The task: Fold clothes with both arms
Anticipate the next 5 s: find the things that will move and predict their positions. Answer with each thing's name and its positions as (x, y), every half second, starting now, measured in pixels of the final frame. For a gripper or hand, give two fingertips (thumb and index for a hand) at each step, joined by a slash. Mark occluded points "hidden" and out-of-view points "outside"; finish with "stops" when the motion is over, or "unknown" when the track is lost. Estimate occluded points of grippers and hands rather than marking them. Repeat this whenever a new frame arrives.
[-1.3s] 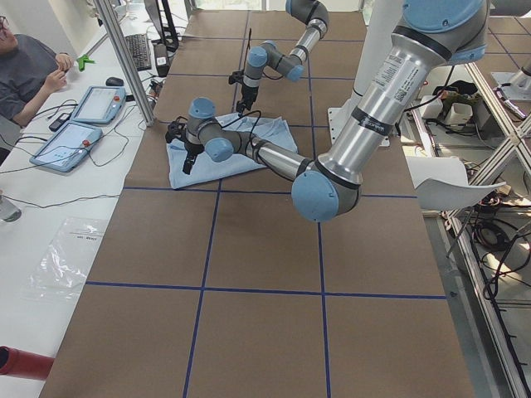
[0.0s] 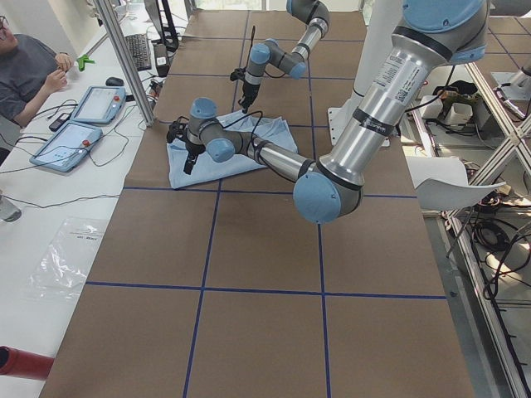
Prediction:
light blue shirt: (230, 149) (237, 141) (243, 132) (249, 124) stops
human hand on the right: (60, 66)/(64, 70) (59, 65)/(63, 70) (59, 65)/(63, 70) (58, 64)/(61, 68) (54, 58)/(52, 60) (50, 52)/(44, 52) (47, 48)/(39, 47) (45, 46)/(37, 46) (43, 44)/(35, 45) (46, 46)/(38, 48) (50, 49)/(43, 51)
robot's right gripper: (244, 113)/(244, 113) (264, 94)/(264, 94) (269, 91)/(269, 91) (265, 91)/(269, 84) (273, 100)/(273, 88) (280, 115)/(275, 103) (281, 122)/(274, 109) (284, 123)/(277, 109) (285, 121)/(279, 108) (287, 121)/(280, 107) (285, 113)/(277, 100)

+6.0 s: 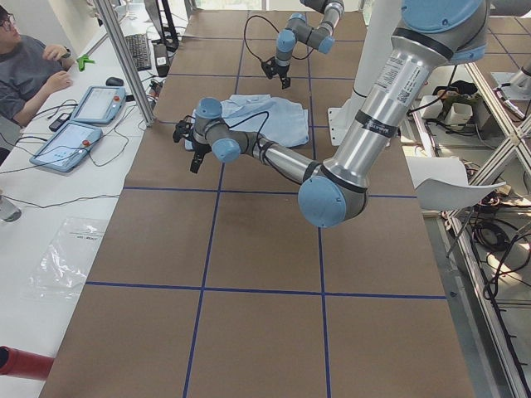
robot's left gripper: (195, 172)/(202, 155) (196, 171)/(203, 154) (196, 171)/(204, 154) (196, 171)/(204, 154) (197, 171)/(204, 154) (204, 165)/(211, 147) (241, 150)/(245, 132) (274, 147)/(275, 129) (293, 150)/(292, 134) (298, 148)/(297, 135) (298, 140)/(298, 140)
robot's right gripper: (284, 88)/(275, 76) (271, 99)/(263, 86) (265, 108)/(258, 95) (261, 108)/(254, 94) (250, 90)/(242, 77) (245, 79)/(238, 67) (254, 74)/(252, 63) (269, 79)/(269, 70) (274, 82)/(275, 74) stops

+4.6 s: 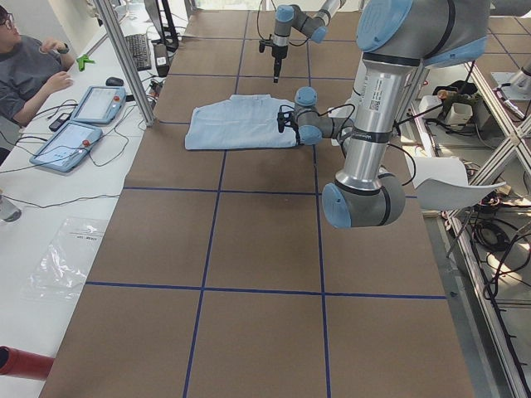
human hand on the right: (47, 47)/(42, 51) (50, 48)/(46, 53) (52, 47)/(50, 52) (51, 45)/(52, 46) (50, 43)/(54, 39) (50, 44)/(53, 41) (51, 49)/(49, 53) (51, 52)/(46, 59) (49, 52)/(44, 58) (49, 51)/(45, 55) (51, 49)/(51, 49)
robot's left gripper: (298, 146)/(297, 136) (299, 140)/(299, 140) (300, 146)/(299, 137) (303, 146)/(303, 136) (306, 144)/(305, 137) (305, 138)/(305, 138) stops
robot's right gripper: (275, 83)/(276, 75) (276, 84)/(278, 76) (277, 85)/(279, 77) (277, 85)/(279, 77) (278, 85)/(279, 77) (282, 88)/(286, 81) (296, 101)/(304, 94) (300, 108)/(311, 102) (298, 110)/(309, 105) (297, 113)/(308, 108) (296, 115)/(308, 110)

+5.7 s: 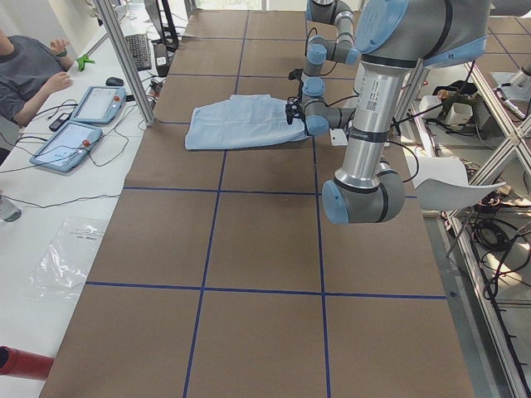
light blue shirt: (248, 123) (253, 122) (257, 121) (260, 122) (259, 123) (254, 124) (250, 124) stops
human hand on the left: (66, 73)/(71, 77) (66, 73)/(71, 77) (62, 73)/(67, 77) (55, 74)/(60, 78) (53, 74)/(57, 78) (53, 74)/(58, 79) (55, 73)/(59, 78) (59, 72)/(63, 76) (62, 71)/(66, 75) (63, 74)/(68, 79) (64, 83)/(69, 87)
human hand on the right: (53, 46)/(58, 41) (63, 59)/(71, 61) (62, 66)/(71, 72) (54, 69)/(61, 76) (50, 69)/(56, 76) (50, 66)/(55, 74) (51, 65)/(55, 72) (55, 65)/(60, 72) (59, 65)/(63, 71) (58, 66)/(63, 73) (51, 68)/(55, 76)
robot's left gripper: (306, 133)/(306, 133) (312, 121)/(312, 121) (322, 105)/(322, 105) (311, 105)/(311, 105) (272, 111)/(272, 111) (245, 122)/(245, 122) (230, 133)/(230, 133) (224, 138)/(224, 138) (221, 139)/(222, 136) (223, 139)/(225, 125) (230, 143)/(233, 129)
robot's right gripper: (299, 113)/(299, 113) (302, 98)/(302, 98) (315, 79)/(316, 79) (302, 83)/(302, 83) (267, 87)/(268, 87) (241, 102)/(241, 101) (232, 108)/(233, 108) (232, 109)/(232, 109) (228, 108)/(232, 105) (225, 106)/(232, 96) (227, 106)/(233, 95)

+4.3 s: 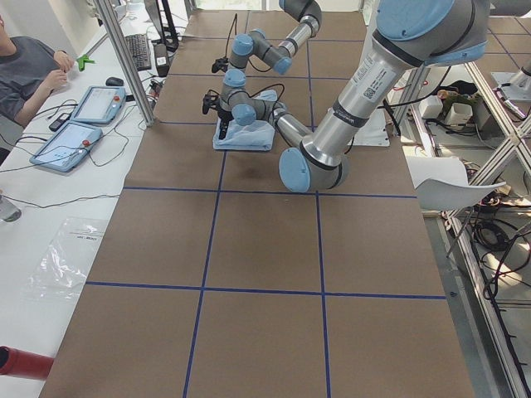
human hand on the left: (63, 70)/(67, 75) (63, 79)/(68, 84) (64, 88)/(70, 92) (45, 103)/(50, 108) (25, 118)/(31, 124) (20, 123)/(25, 129) (20, 123)/(25, 129) (25, 119)/(25, 127) (29, 116)/(25, 126) stops
human hand on the right: (61, 65)/(66, 71) (54, 67)/(58, 75) (46, 69)/(51, 78) (53, 70)/(58, 76) (59, 72)/(64, 74) (62, 71)/(66, 73) (64, 70)/(66, 73) (61, 72)/(65, 75) (57, 74)/(63, 77) (65, 67)/(72, 68) (78, 56)/(85, 55)
robot's left gripper: (221, 139)/(223, 129) (226, 140)/(229, 125) (230, 148)/(233, 134) (215, 149)/(218, 135) (208, 143)/(211, 129) (214, 140)/(221, 126) (221, 149)/(232, 135) (220, 173)/(233, 158) (223, 214)/(236, 194) (239, 255)/(249, 230) (251, 278)/(260, 251)
robot's right gripper: (225, 106)/(231, 99) (226, 106)/(233, 96) (227, 106)/(233, 95) (226, 105)/(233, 95) (227, 102)/(231, 91) (230, 78)/(230, 67) (237, 50)/(235, 40) (251, 35)/(247, 26) (270, 15)/(266, 8) (282, 9)/(279, 1) (282, 8)/(280, 0)

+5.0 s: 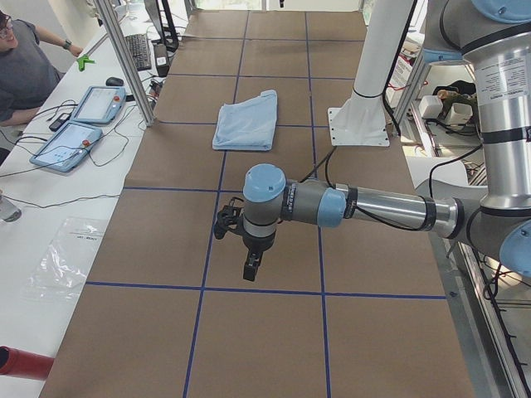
robot's left gripper: (251, 278)/(260, 251) (257, 280)/(264, 252) (260, 284)/(268, 255) (262, 284)/(269, 255) (262, 284)/(269, 255) (264, 285)/(270, 257) (267, 287)/(273, 259) stops

